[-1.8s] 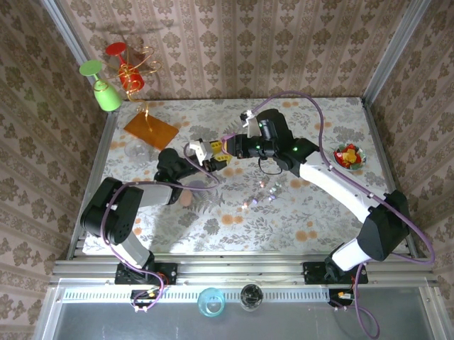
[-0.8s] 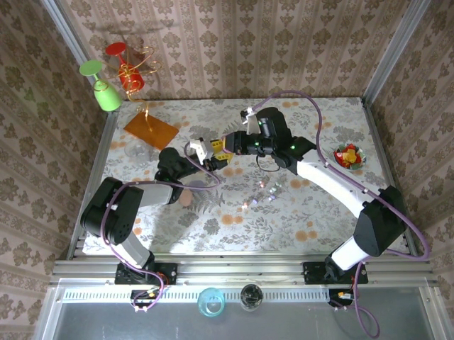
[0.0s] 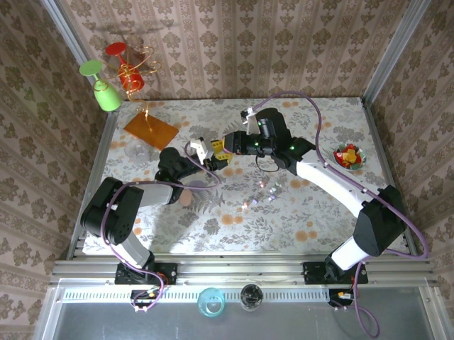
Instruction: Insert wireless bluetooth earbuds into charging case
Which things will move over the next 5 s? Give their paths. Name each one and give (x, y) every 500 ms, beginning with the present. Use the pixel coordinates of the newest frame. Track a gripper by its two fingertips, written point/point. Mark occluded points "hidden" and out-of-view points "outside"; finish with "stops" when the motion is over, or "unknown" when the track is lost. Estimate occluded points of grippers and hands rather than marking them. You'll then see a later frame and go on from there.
robot's left gripper: (229, 145)/(233, 152) (229, 145)/(232, 152) (229, 145)/(232, 152) (229, 145)/(232, 152) (229, 147)/(232, 154) (228, 153)/(231, 160) stops
robot's right gripper: (224, 140)/(228, 140) (224, 140)/(230, 140) (222, 140)/(230, 140) (224, 138)/(233, 137) (234, 150)/(243, 145) (223, 156)/(231, 150) (222, 157)/(229, 152) (221, 156)/(227, 152) (224, 154)/(226, 152) (224, 152)/(228, 151) (223, 151)/(230, 150)

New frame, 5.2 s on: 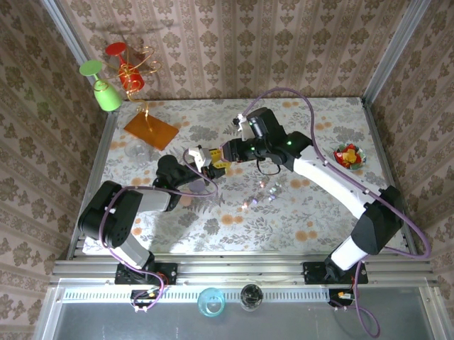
purple earbud charging case: (228, 152) (228, 154) (227, 154) (228, 153) (231, 150) (236, 151) (241, 153) (245, 155) (247, 155) stops
robot's left gripper: (227, 154)/(231, 161) (227, 156)/(230, 163) (225, 154)/(229, 161) (225, 152)/(229, 159) (230, 149)/(234, 156) (230, 147)/(234, 154) (211, 143)/(227, 163) (196, 160)/(216, 174) (180, 182)/(204, 187) (171, 195)/(195, 198) (178, 201)/(191, 202)
robot's right gripper: (223, 151)/(230, 149) (227, 136)/(233, 135) (226, 144)/(231, 142) (234, 139)/(245, 143) (230, 142)/(233, 149) (232, 143)/(233, 147) (247, 143)/(250, 146) (245, 151)/(249, 154) (246, 147)/(253, 153) (262, 145)/(274, 155) (265, 146)/(276, 156)

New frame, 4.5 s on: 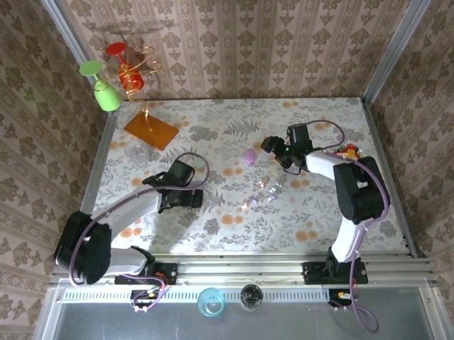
pink earbud charging case: hidden hidden hidden hidden hidden hidden hidden (255, 152) (255, 140) (243, 144) (241, 145)
robot's left gripper: (171, 195)/(196, 198) (179, 200)/(191, 201) (182, 198)/(191, 198) (199, 186)/(205, 190) (229, 168)/(232, 176) (244, 166)/(246, 174) (245, 165)/(247, 175) (234, 149)/(246, 173) (234, 139)/(243, 162) (244, 142)/(249, 163) (244, 141)/(248, 159)
robot's right gripper: (263, 146)/(274, 155) (265, 146)/(276, 155) (263, 145)/(274, 153) (257, 156)/(268, 161) (254, 159)/(262, 164) (251, 164)/(256, 169) (251, 166)/(253, 168) (258, 156)/(260, 159) (261, 139)/(261, 143) (248, 142)/(247, 146) (248, 143)/(247, 147)

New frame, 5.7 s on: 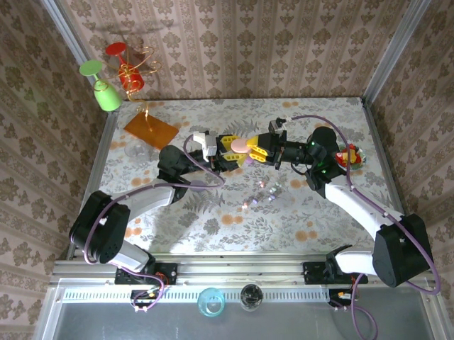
pink earbud charging case: (241, 146) (242, 147) (242, 153) (240, 162) (239, 165) (239, 168) (238, 169) (239, 167) stops
robot's left gripper: (244, 142)/(246, 153) (244, 143)/(246, 153) (246, 149)/(247, 159) (241, 167)/(241, 177) (240, 167)/(241, 176) (240, 171)/(240, 180) (240, 172)/(240, 181) (240, 171)/(240, 179) (240, 163)/(241, 180) stops
robot's right gripper: (248, 143)/(247, 147) (248, 144)/(247, 148) (255, 141)/(256, 150) (243, 177)/(251, 162) (244, 173)/(255, 156) (247, 160)/(261, 145) (245, 163)/(253, 151) (244, 160)/(244, 160) (248, 156)/(248, 155) stops

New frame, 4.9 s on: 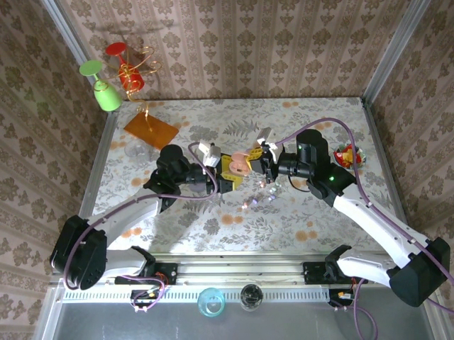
pink earbud charging case: (240, 164) (240, 163) (240, 162) (233, 156) (222, 153) (213, 149) (211, 149) (211, 150) (211, 150) (211, 151) (221, 162)
robot's left gripper: (241, 166)/(242, 179) (242, 165)/(243, 177) (242, 167)/(243, 176) (234, 160)/(235, 168) (226, 156)/(228, 164) (213, 151)/(216, 159) (213, 151)/(216, 159) (213, 152)/(216, 160) (213, 153)/(216, 161) (213, 153)/(216, 161) (222, 164)/(225, 172)
robot's right gripper: (245, 157)/(246, 156) (245, 157)/(245, 156) (244, 158)/(246, 154) (257, 153)/(269, 140) (267, 162)/(276, 164) (243, 194)/(251, 198) (244, 199)/(249, 201) (244, 201)/(248, 203) (243, 202)/(248, 204) (244, 202)/(247, 204) (250, 183)/(254, 182)

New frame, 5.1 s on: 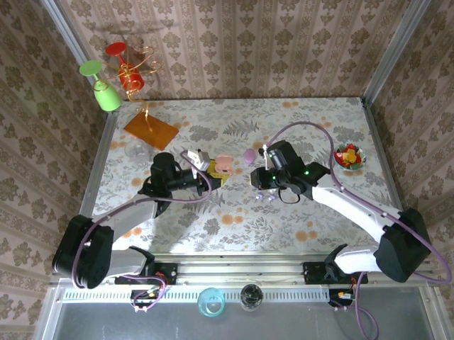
pink earbud charging case: (223, 164) (232, 169) (233, 174) (233, 174) (233, 173) (227, 168) (223, 165) (223, 165) (223, 165) (211, 162) (197, 158)
pink earbud: hidden (245, 174) (240, 177) (237, 177) hidden (228, 171) (226, 170) (226, 169) (226, 169) (214, 166) (201, 162)
robot's left gripper: (224, 167)/(227, 174) (232, 172)/(234, 180) (235, 176)/(236, 185) (235, 175)/(236, 184) (234, 176)/(236, 184) (229, 170)/(231, 178) (224, 167)/(227, 175) (224, 168)/(226, 176) (224, 168)/(226, 176) (218, 164)/(221, 171) (198, 161)/(203, 167)
robot's right gripper: (252, 178)/(255, 177) (246, 169)/(250, 168) (239, 172)/(243, 170) (238, 174)/(241, 172) (233, 177)/(241, 173) (247, 174)/(258, 170) (263, 170)/(272, 171) (257, 180)/(266, 182) (247, 187)/(257, 188) (247, 181)/(257, 181) (250, 181)/(257, 174)

